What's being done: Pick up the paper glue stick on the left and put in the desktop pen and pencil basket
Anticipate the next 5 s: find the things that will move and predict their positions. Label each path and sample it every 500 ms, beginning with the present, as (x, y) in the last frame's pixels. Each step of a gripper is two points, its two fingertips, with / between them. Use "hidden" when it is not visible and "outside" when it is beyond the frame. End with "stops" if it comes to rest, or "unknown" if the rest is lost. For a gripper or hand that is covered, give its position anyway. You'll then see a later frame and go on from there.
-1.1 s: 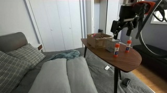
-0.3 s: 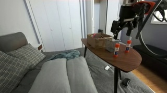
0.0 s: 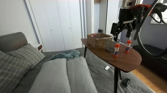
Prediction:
orange-capped glue stick: (117, 50) (117, 50) (117, 50) (117, 50) (118, 50) (120, 41) (118, 29) (112, 28) (112, 31) (113, 34) (112, 39)
gripper: (127, 37)/(116, 40) (121, 40)/(112, 43) (121, 41)/(112, 45) (121, 44)/(115, 47) (119, 46)/(117, 47) (123, 39)/(120, 40) (121, 20)/(118, 22) (113, 26)/(110, 27) (114, 28)/(111, 29) (115, 30)/(112, 31) (115, 35)/(112, 36)

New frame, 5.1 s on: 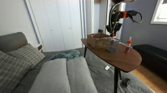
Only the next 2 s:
orange-capped glue stick: (112, 40) (112, 43) (112, 44) stops
gripper: (114, 36)/(111, 37) (114, 39)/(111, 40) (114, 40)/(110, 41) (117, 33)/(108, 34) (125, 25)/(115, 26)

